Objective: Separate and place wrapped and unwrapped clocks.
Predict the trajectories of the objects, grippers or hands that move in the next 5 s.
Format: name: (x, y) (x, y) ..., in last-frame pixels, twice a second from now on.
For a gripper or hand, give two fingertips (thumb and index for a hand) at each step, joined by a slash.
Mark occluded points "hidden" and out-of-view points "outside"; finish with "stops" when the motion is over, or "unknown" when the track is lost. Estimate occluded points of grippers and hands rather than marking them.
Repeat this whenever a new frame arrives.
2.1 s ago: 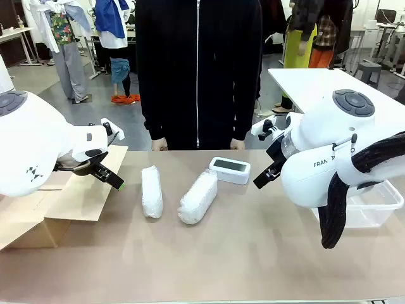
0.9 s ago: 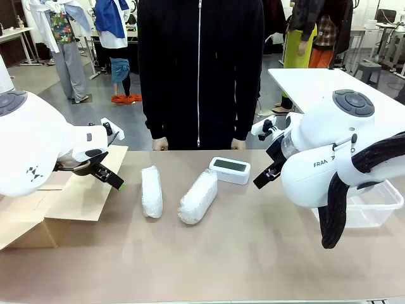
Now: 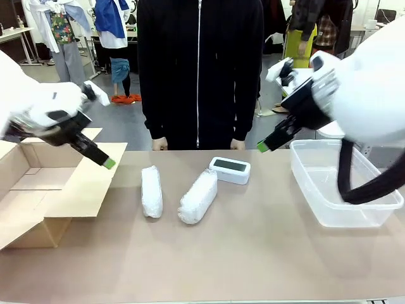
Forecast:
hand on the left: (166, 153)/(161, 158) (165, 153)/(161, 158) (165, 153)/(161, 158) (166, 153)/(161, 158) (166, 153)/(162, 158) (196, 118)/(194, 125) (204, 123)/(206, 136) (208, 124)/(212, 140) (210, 122)/(213, 138) stops
robot's left gripper: (110, 165)/(93, 150) (77, 160)/(70, 144) (71, 149)/(64, 134) (68, 147)/(62, 131) stops
robot's right gripper: (279, 130)/(262, 148) (293, 121)/(284, 141) (303, 112)/(296, 134) (303, 113)/(297, 135) (304, 113)/(297, 135) (305, 113)/(298, 135) (304, 113)/(298, 135) (304, 113)/(298, 135) (304, 113)/(298, 135) (304, 113)/(298, 135) (288, 111)/(278, 129)

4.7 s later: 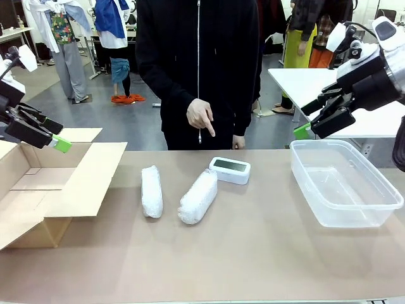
hand on the left: (212, 120)/(214, 136) (212, 121)/(213, 137) (211, 122)/(213, 138) (211, 123)/(213, 139) (211, 122)/(211, 138) (209, 122)/(210, 138) (208, 122)/(208, 139) (207, 123)/(207, 139) (206, 123)/(207, 140) stops
robot's right gripper: (304, 112)/(297, 134) (268, 123)/(257, 138) (261, 149)/(253, 162) (258, 145)/(250, 158) (241, 146)/(233, 158) (237, 152)/(230, 163) (231, 160)/(224, 171) (231, 162)/(225, 174) stops

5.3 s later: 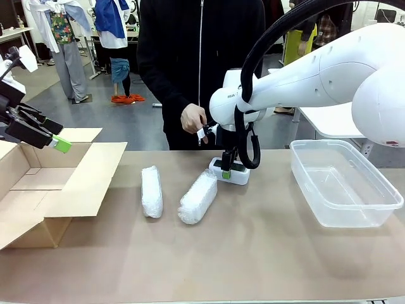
white digital clock: (230, 171) (230, 171) (229, 171) (227, 151) (222, 135) (219, 133) (219, 133) (219, 133) (221, 131) (253, 133) (304, 138)
hand on the left: (206, 125)/(206, 143) (205, 126)/(205, 144) (195, 113)/(194, 120) (179, 133)/(176, 136) (169, 150)/(164, 154) stops
robot's right gripper: (233, 166)/(226, 178) (231, 171)/(227, 180) (232, 170)/(226, 179) (231, 150)/(225, 160) (223, 130)/(215, 142) (223, 132)/(215, 144) (223, 132)/(215, 144) (223, 131)/(215, 143) (223, 131)/(215, 144) (259, 110)/(246, 120) (323, 122)/(302, 127)

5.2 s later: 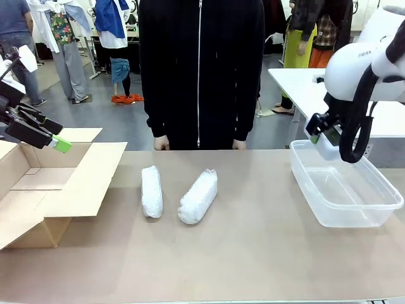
white digital clock: (325, 141) (326, 164) (328, 178) (327, 181) stops
robot's right gripper: (334, 136)/(312, 140) (338, 158)/(316, 159) (335, 181)/(315, 180) (339, 177)/(315, 177) (346, 158)/(320, 157) (353, 134)/(321, 134) (355, 131)/(322, 132) (355, 131)/(322, 132) (355, 131)/(322, 132) (355, 131)/(322, 132) (288, 130)/(268, 136)

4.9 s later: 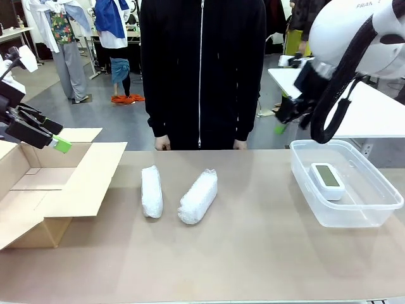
hand on the left: (170, 151)/(165, 156) (170, 151)/(165, 156) (170, 151)/(165, 156) (169, 151)/(164, 156) (167, 151)/(162, 156) (157, 150)/(152, 155) (155, 150)/(150, 154) (160, 150)/(155, 154) (166, 151)/(161, 155) stops
hand on the right: (235, 152)/(240, 157) (235, 152)/(240, 157) (235, 152)/(240, 157) (232, 150)/(238, 155) (209, 137)/(222, 152) (194, 129)/(211, 150) stops
robot's left gripper: (68, 148)/(61, 131) (68, 148)/(61, 131) (68, 148)/(61, 131) (68, 148)/(61, 131) (68, 148)/(61, 131) (68, 148)/(61, 131) (68, 148)/(61, 131) (76, 152)/(69, 135) (159, 172)/(144, 160) (183, 177)/(164, 168) (194, 176)/(173, 167)
robot's right gripper: (301, 128)/(278, 132) (276, 141)/(270, 155) (290, 127)/(288, 143) (285, 124)/(277, 140) (286, 127)/(280, 143) stops

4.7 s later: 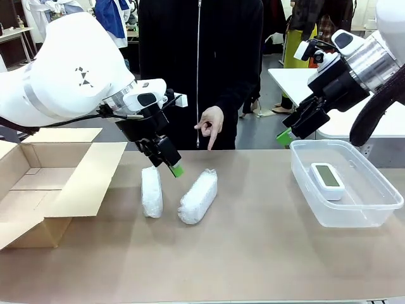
bubble-wrapped clock: (199, 196) (199, 196) (199, 196) (199, 196) (199, 196) (198, 196) (197, 196) (196, 190) (195, 164) (190, 146) (189, 146)
hand on the right: (194, 127)/(209, 150) (195, 127)/(208, 149) (197, 127)/(209, 149) (200, 127)/(211, 149) (202, 128)/(212, 149) (204, 121)/(212, 139) (206, 103)/(211, 114) (212, 95)/(213, 100) (230, 129)/(233, 132) (238, 149)/(243, 152) (237, 150)/(242, 154)
robot's left gripper: (180, 174)/(161, 165) (205, 180)/(183, 170) (206, 187)/(183, 175) (212, 194)/(188, 182) (213, 201)/(190, 190) (209, 201)/(194, 194) (204, 199)/(200, 197) (210, 196)/(196, 191) (212, 164)/(197, 158) (205, 147)/(189, 142) (204, 151)/(188, 146)

